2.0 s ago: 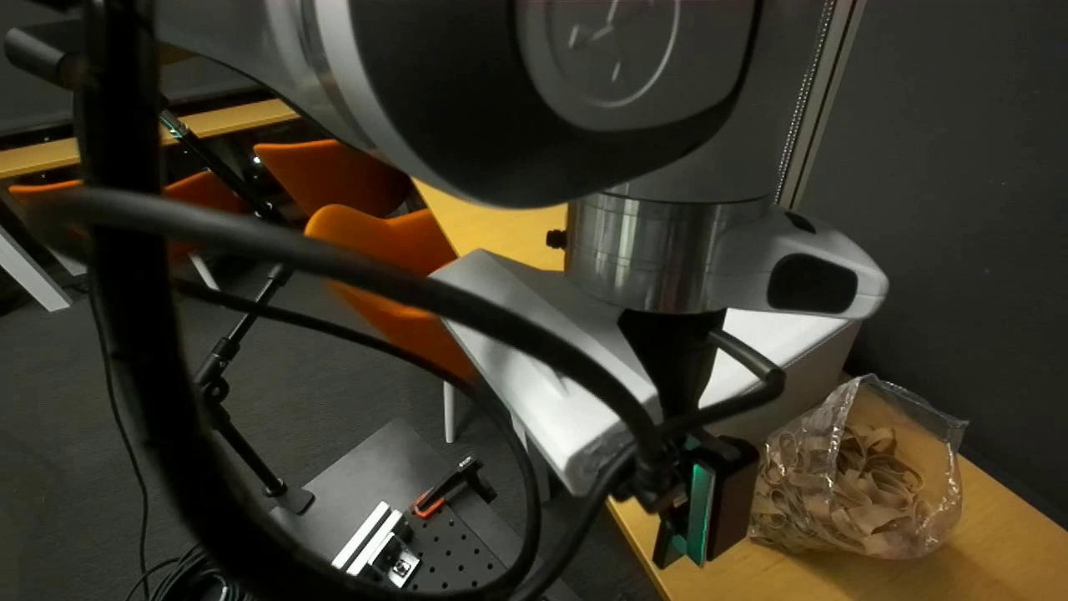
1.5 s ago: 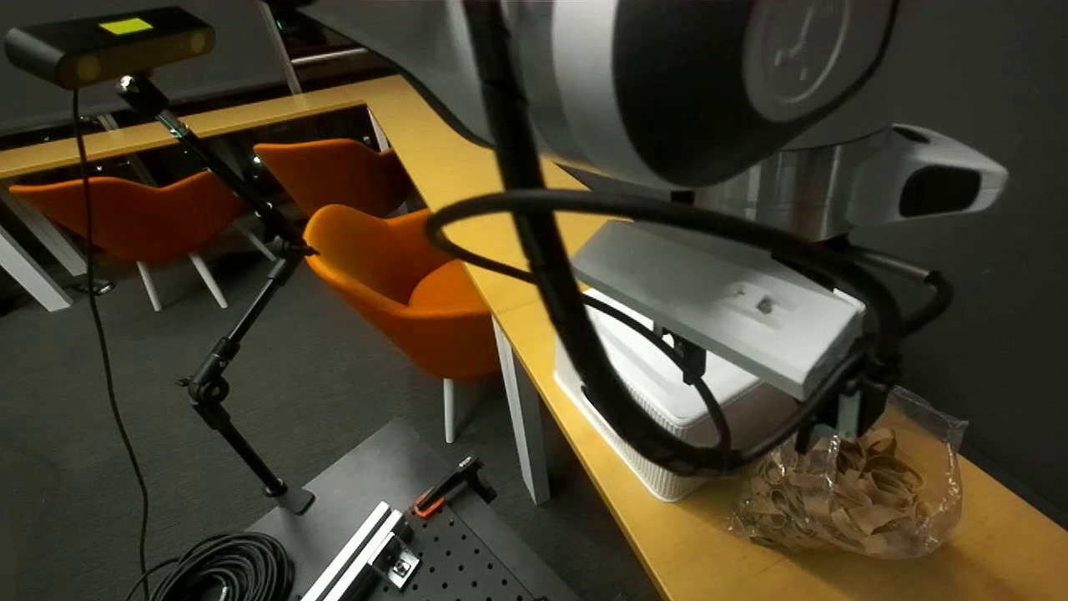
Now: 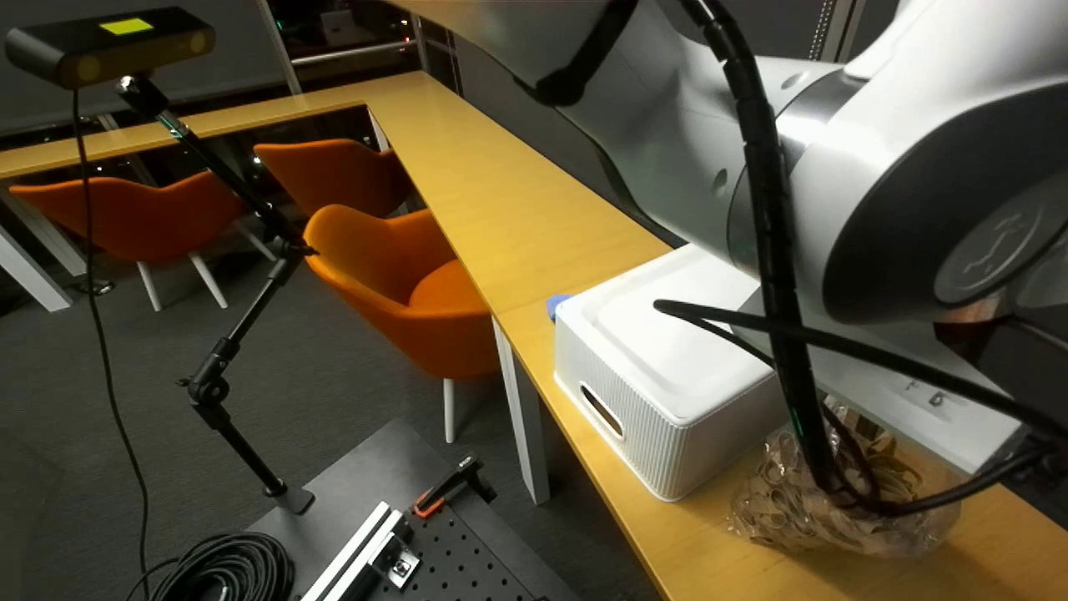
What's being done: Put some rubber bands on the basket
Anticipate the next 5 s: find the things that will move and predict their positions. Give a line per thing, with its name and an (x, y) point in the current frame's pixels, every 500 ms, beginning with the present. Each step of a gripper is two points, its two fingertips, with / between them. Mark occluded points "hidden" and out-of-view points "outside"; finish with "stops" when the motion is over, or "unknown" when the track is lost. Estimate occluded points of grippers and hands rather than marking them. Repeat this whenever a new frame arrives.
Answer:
clump of tan rubber bands: (864, 487) hidden hidden hidden hidden hidden hidden hidden (847, 458) (810, 408) (774, 359)
gripper: (872, 431)/(871, 431) (888, 451)/(887, 451) (877, 494)/(876, 493) (869, 508)/(845, 488) (871, 523)/(803, 468) (847, 511)/(791, 468) (837, 497)/(825, 488) (852, 477)/(842, 470) (881, 439)/(869, 432) (847, 393)/(835, 386) (784, 332)/(773, 327)

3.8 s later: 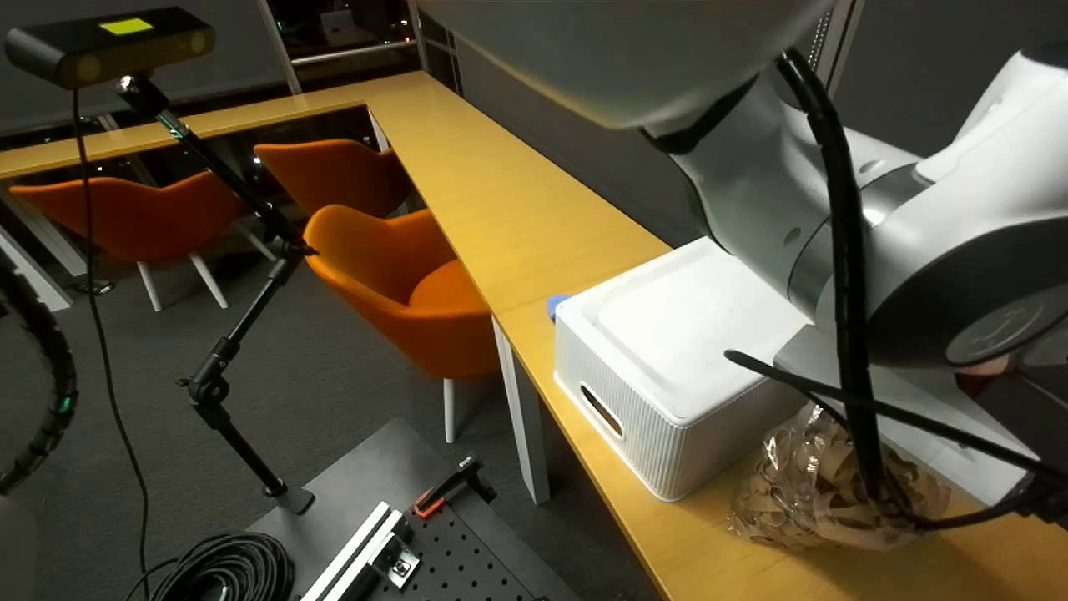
clump of tan rubber bands: (861, 477) (825, 428) (788, 378) (755, 338) (732, 331) (711, 326) stops
gripper: (867, 453)/(856, 446) (877, 418)/(865, 411) (804, 343)/(793, 337) (754, 335)/(745, 332) (721, 325)/(712, 322) (708, 315)/(701, 313) (723, 306)/(691, 300) (789, 296)/(714, 280) (900, 329)/(810, 299) (896, 403)/(864, 386) (880, 451)/(879, 450)

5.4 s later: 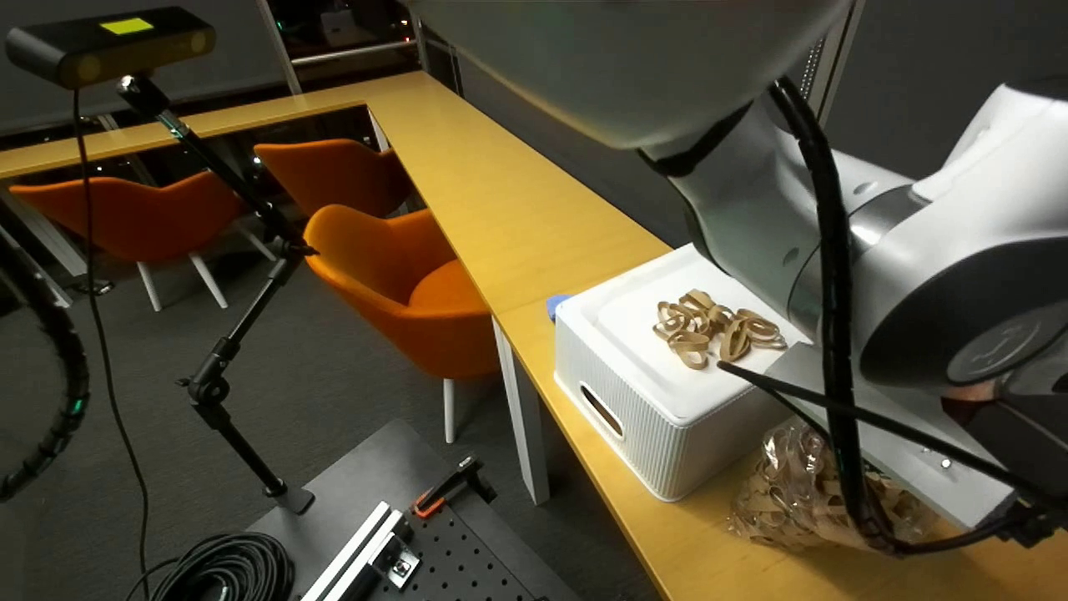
clump of tan rubber bands: (851, 474) hidden hidden hidden hidden hidden (852, 465) (851, 403) (812, 340) (745, 317) (698, 303)
gripper: (854, 477)/(853, 477) (875, 508)/(846, 485) (868, 527)/(799, 472) (857, 519)/(809, 481) (835, 504)/(828, 498) (844, 500)/(838, 495) (867, 456)/(860, 451) (858, 403)/(851, 397) (835, 323)/(828, 319) (762, 293)/(756, 291) (704, 295)/(699, 293)

